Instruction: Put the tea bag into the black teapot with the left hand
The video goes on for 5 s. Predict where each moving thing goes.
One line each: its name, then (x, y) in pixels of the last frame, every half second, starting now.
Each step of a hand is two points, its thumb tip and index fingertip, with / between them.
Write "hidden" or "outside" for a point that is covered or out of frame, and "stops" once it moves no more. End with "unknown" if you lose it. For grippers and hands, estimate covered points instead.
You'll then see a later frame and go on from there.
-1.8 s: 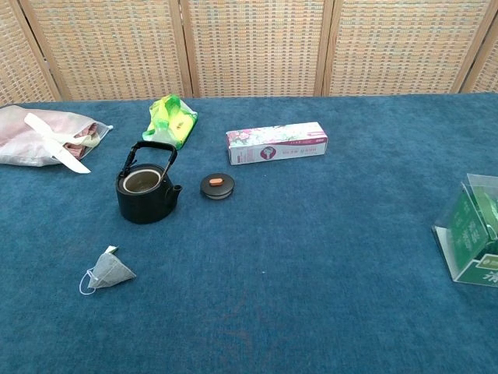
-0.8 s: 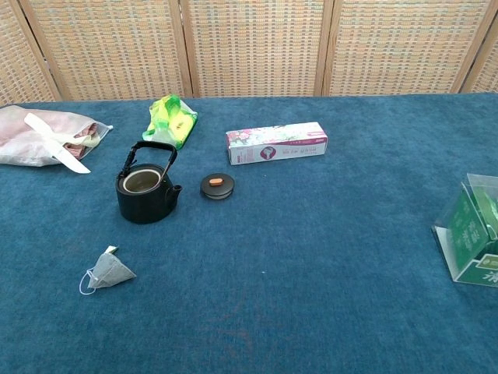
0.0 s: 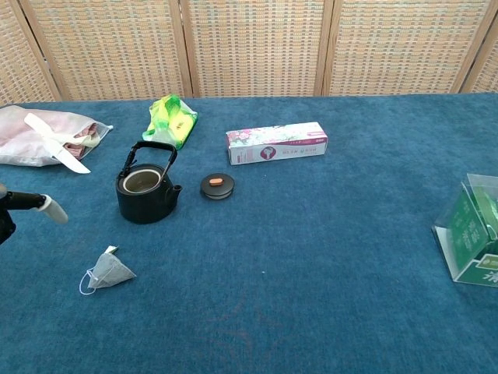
left robot hand: (5, 212)/(65, 221) (50, 224)/(103, 237) (72, 235)/(118, 250) (44, 241)/(93, 256) (4, 243)/(53, 256) (0, 233)/(29, 238) (0, 227)/(16, 216) (3, 247)/(11, 228) (18, 253)/(26, 234) (27, 256)/(34, 245) (33, 261)/(39, 251)

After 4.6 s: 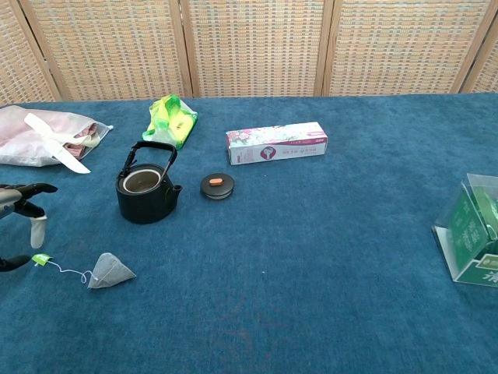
pyramid tea bag: (110, 271) (110, 271) (110, 271) (110, 271) (110, 271) (110, 271) (110, 271) (116, 244) (124, 211) (129, 167) (137, 178)
left robot hand: (30, 257)/(36, 247) (33, 262)/(40, 251) (39, 264)/(45, 253) (47, 264)/(52, 253) (51, 262)/(54, 254) (50, 250)/(50, 247) (52, 221)/(52, 218) (66, 163)/(66, 160) (80, 107)/(80, 104) (93, 78)/(92, 75) (101, 104)/(101, 101)

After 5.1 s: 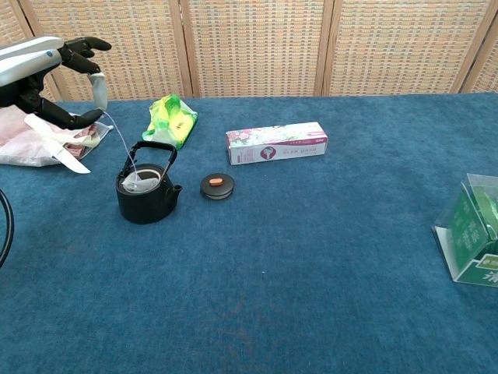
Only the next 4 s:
left robot hand: (102, 111)/(102, 108) (75, 148)/(79, 148) (56, 174)/(73, 157) (47, 167)/(84, 138) (47, 156)/(92, 153) (79, 176)/(123, 170) (102, 192)/(140, 188) (102, 185)/(139, 179) (66, 146)/(108, 123)

